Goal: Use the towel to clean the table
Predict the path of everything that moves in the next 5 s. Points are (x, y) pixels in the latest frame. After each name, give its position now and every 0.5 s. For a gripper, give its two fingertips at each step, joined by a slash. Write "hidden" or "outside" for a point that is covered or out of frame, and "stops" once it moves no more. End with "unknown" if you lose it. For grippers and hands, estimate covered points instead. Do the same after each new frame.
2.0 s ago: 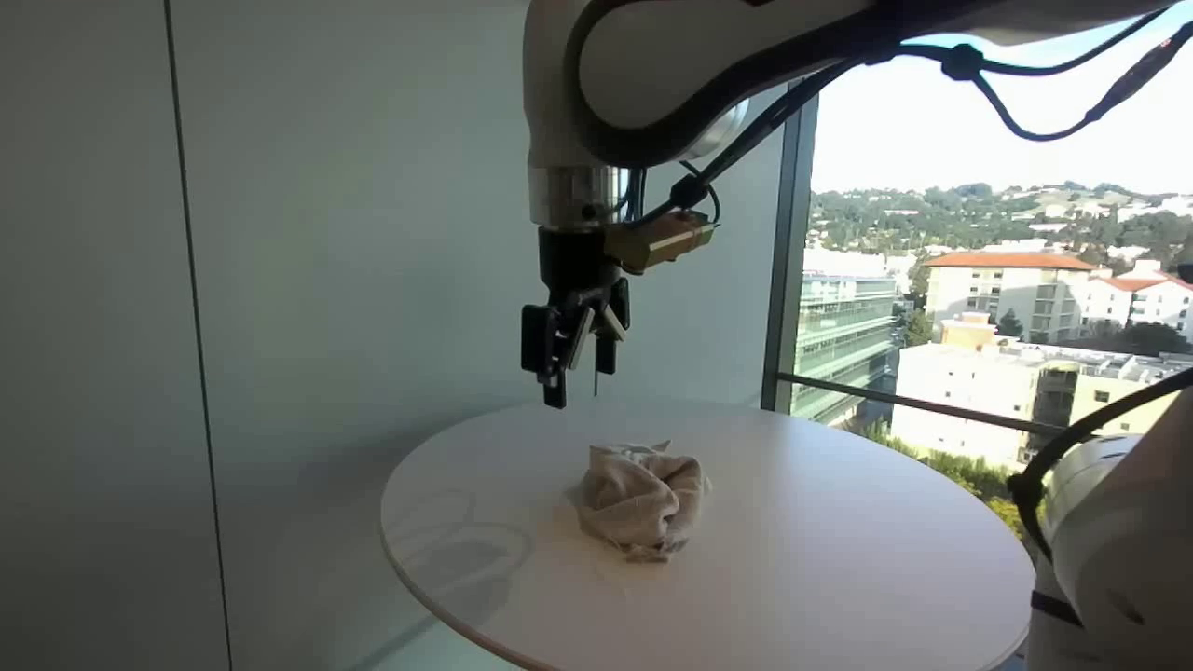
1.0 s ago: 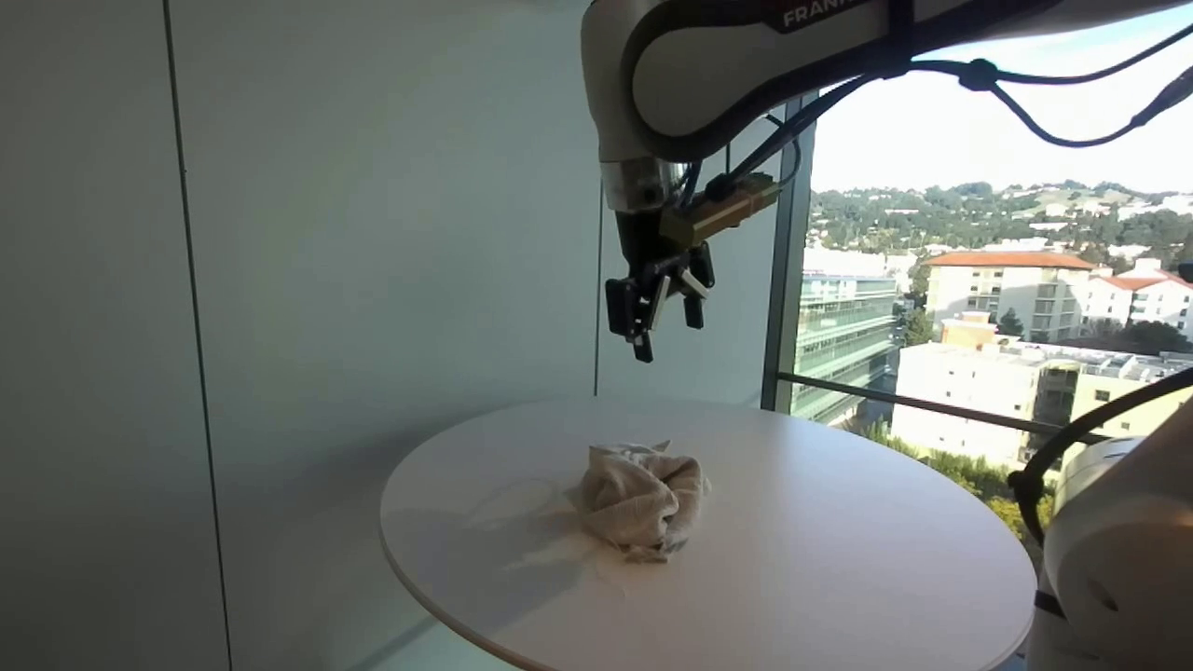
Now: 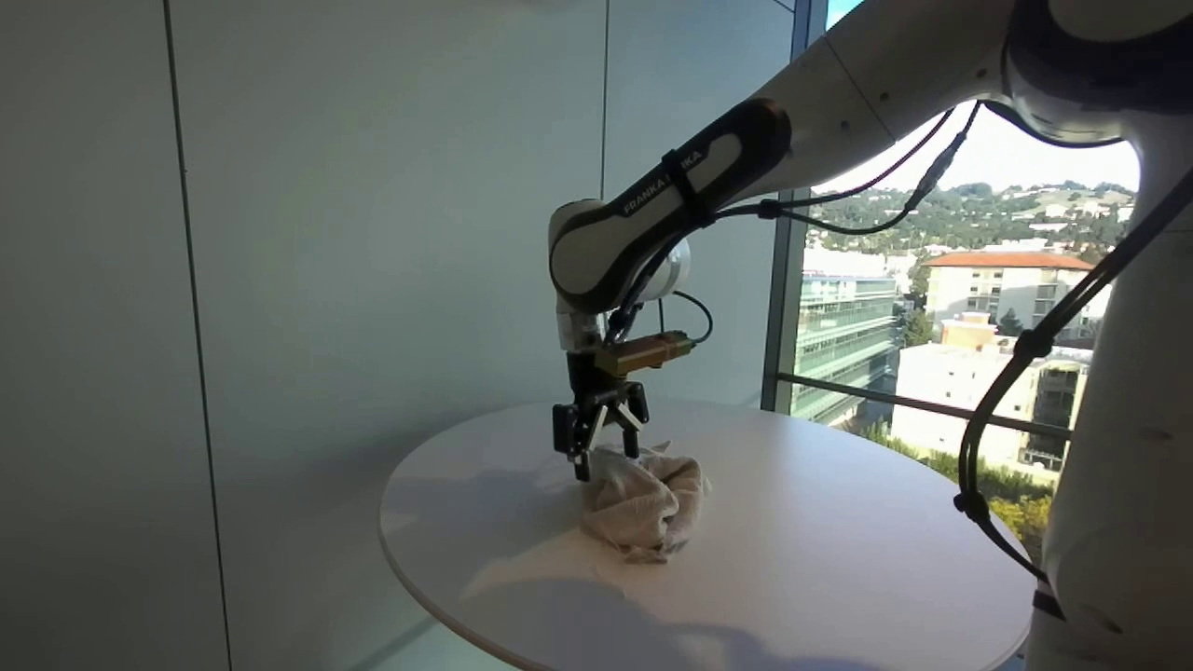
beige towel: (641, 501) (644, 503) (632, 505) (629, 507) (626, 509) (622, 511) (609, 510) (596, 509) (575, 509) (530, 509) (563, 494)
gripper: (631, 451)/(587, 473) (649, 503)/(602, 530) (598, 498)/(570, 513) (590, 473)/(567, 485) (600, 414)/(557, 438) (646, 467)/(604, 493) (621, 493)/(583, 506) (596, 496)/(583, 499) (543, 489)/(534, 493) (514, 500)/(506, 504) (550, 484)/(542, 487)

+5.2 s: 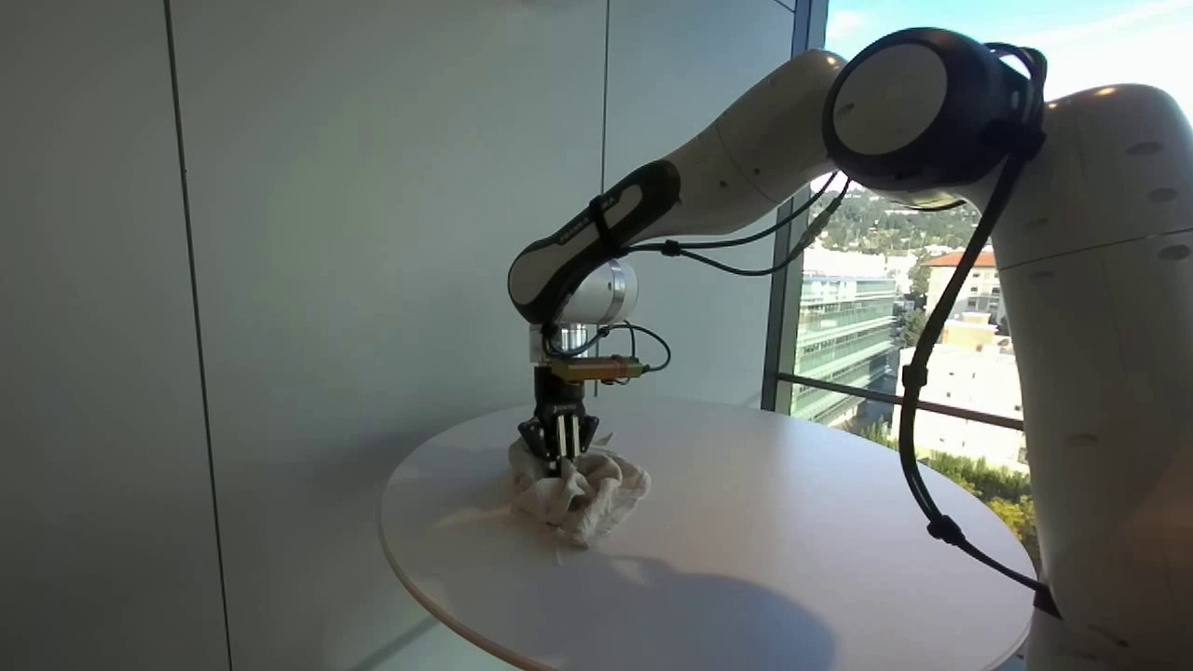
beige towel: (578, 488) (642, 496) (707, 504) (715, 509) (625, 509) (568, 500) (622, 496) (719, 497) (722, 495) (601, 504) (504, 506)
gripper: (568, 483)/(559, 485) (619, 488)/(608, 487) (695, 497)/(684, 495) (717, 504)/(705, 501) (605, 499)/(594, 499) (518, 481)/(508, 485) (617, 473)/(608, 477) (709, 480)/(699, 484) (727, 482)/(717, 485) (573, 479)/(563, 483) (474, 498)/(464, 503)

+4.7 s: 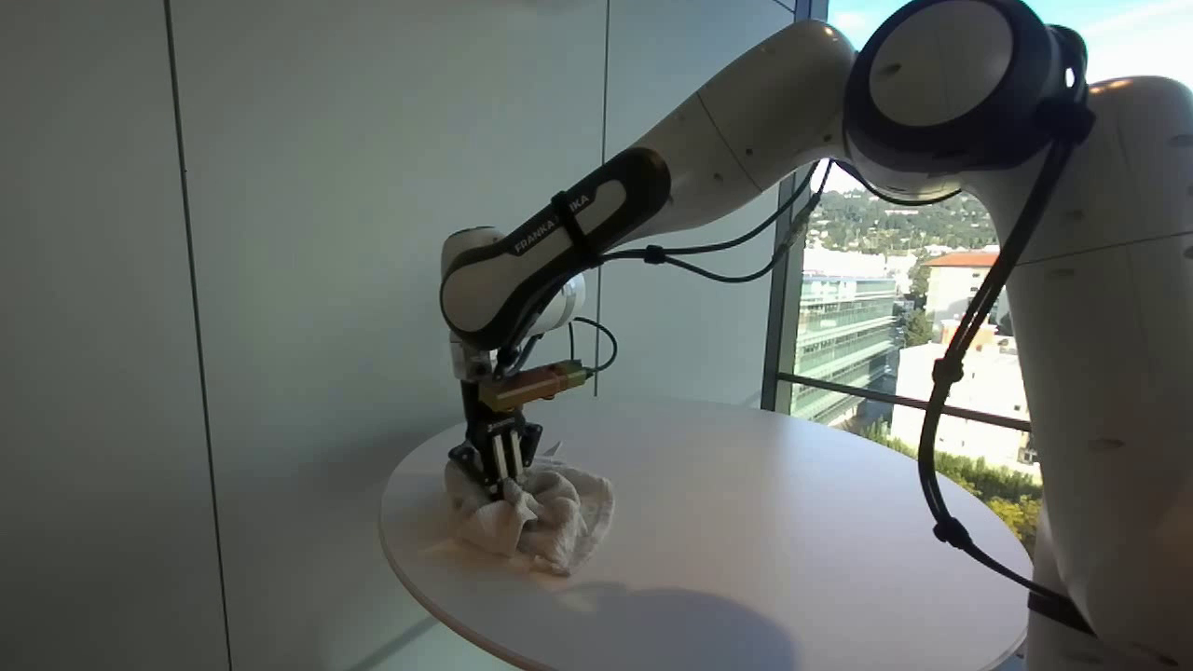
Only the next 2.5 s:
beige towel: (531, 511) (505, 502) (577, 496) (635, 504) (648, 511) (649, 511)
gripper: (513, 499)/(504, 504) (487, 492)/(477, 496) (568, 484)/(559, 486) (623, 497)/(612, 496) (647, 499)/(615, 500) (713, 416)/(651, 433)

